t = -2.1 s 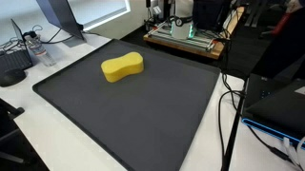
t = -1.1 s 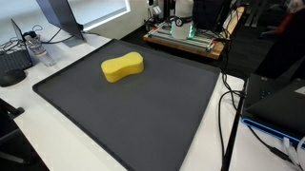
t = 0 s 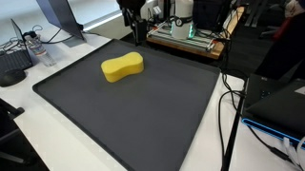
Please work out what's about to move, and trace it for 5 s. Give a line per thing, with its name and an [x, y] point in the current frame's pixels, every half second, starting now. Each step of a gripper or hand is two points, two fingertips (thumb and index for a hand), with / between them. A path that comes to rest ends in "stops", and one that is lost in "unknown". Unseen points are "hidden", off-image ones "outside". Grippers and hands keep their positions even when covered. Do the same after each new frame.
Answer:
human hand on the left: [286, 11]/[287, 17] [285, 10]/[285, 16] [283, 10]/[284, 16] [282, 9]/[282, 15] [284, 8]/[284, 13] [284, 7]/[283, 12] [283, 7]/[283, 12] stops
gripper: [127, 26]/[136, 44] [103, 29]/[107, 51] [94, 27]/[97, 51] [105, 34]/[112, 57] [116, 33]/[125, 54] [123, 42]/[135, 59] [132, 47]/[144, 59] [138, 38]/[148, 47] [139, 34]/[149, 43] [135, 39]/[143, 44] [128, 40]/[133, 41]

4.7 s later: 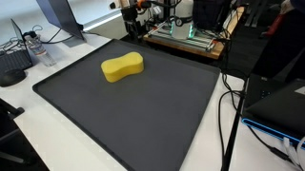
human hand on the right: outside outside outside outside [261, 4]/[253, 11] [277, 13]/[269, 26] [299, 23]/[292, 35] outside outside outside outside
gripper: [133, 40]/[140, 43] [123, 40]/[125, 41] [110, 46]/[110, 47] [100, 49]/[99, 49] [91, 50]/[91, 50] [86, 51]/[87, 53] [88, 50]/[91, 54] [88, 51]/[93, 58] [89, 53]/[96, 62] [96, 52]/[102, 62] [104, 46]/[110, 59]

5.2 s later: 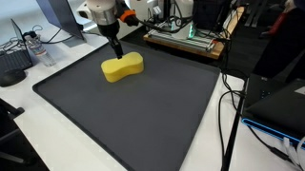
human hand on the left: [285, 7]/[285, 12] [284, 8]/[283, 13] [280, 10]/[280, 16] stops
gripper: [113, 45]/[119, 58] [134, 45]/[143, 55] [136, 45]/[145, 55] [137, 51]/[148, 61] [137, 56]/[147, 66] [137, 59]/[145, 71] [136, 57]/[142, 70] [135, 57]/[139, 70] [136, 60]/[137, 67] [136, 63]/[137, 65] [136, 63]/[137, 64]

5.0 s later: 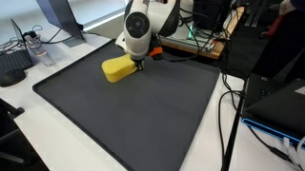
human hand on the left: [281, 10]/[280, 15] [281, 9]/[280, 15] [281, 9]/[281, 15] [281, 9]/[281, 15] [282, 9]/[281, 15] [282, 9]/[281, 15] [283, 9]/[283, 14] [286, 9]/[286, 15] stops
gripper: [136, 63]/[137, 64] [137, 63]/[137, 64] [137, 63]/[137, 64] [137, 62]/[138, 64] [136, 56]/[139, 66] [137, 49]/[141, 64] [145, 48]/[148, 64] [149, 53]/[148, 70] [149, 54]/[144, 71] [146, 57]/[138, 73] [152, 56]/[146, 73]

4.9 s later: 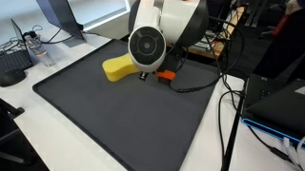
human hand on the left: [287, 9]/[287, 14] [284, 9]/[284, 14] [282, 9]/[282, 14] [282, 9]/[282, 14] [281, 9]/[281, 14] [281, 9]/[280, 14] [280, 9]/[279, 14] stops
gripper: [151, 57]/[144, 74] [150, 51]/[148, 68] [143, 45]/[147, 61] [132, 43]/[141, 55] [133, 49]/[145, 56] [136, 50]/[148, 53] [129, 46]/[140, 48] [129, 44]/[139, 45] [123, 42]/[133, 42] [115, 44]/[122, 41] [104, 51]/[107, 50]

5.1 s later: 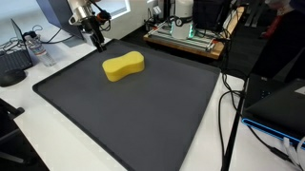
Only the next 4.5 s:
human hand on the left: [278, 9]/[278, 15] [278, 10]/[278, 15] [279, 11]/[279, 16] [278, 11]/[278, 17] [278, 11]/[278, 18] [279, 11]/[279, 17] [281, 10]/[280, 16] [283, 9]/[282, 15] [285, 8]/[285, 14] [286, 8]/[286, 13]
human hand on the right: [276, 1]/[270, 6] [289, 3]/[283, 8] [300, 4]/[295, 10] outside outside outside outside outside outside outside
gripper: [102, 52]/[105, 51] [88, 55]/[93, 52] [80, 53]/[91, 48] [80, 54]/[95, 47] [83, 56]/[99, 46] [89, 62]/[105, 49] [95, 65]/[115, 55] [108, 63]/[129, 60] [119, 52]/[139, 56] [132, 41]/[148, 50]

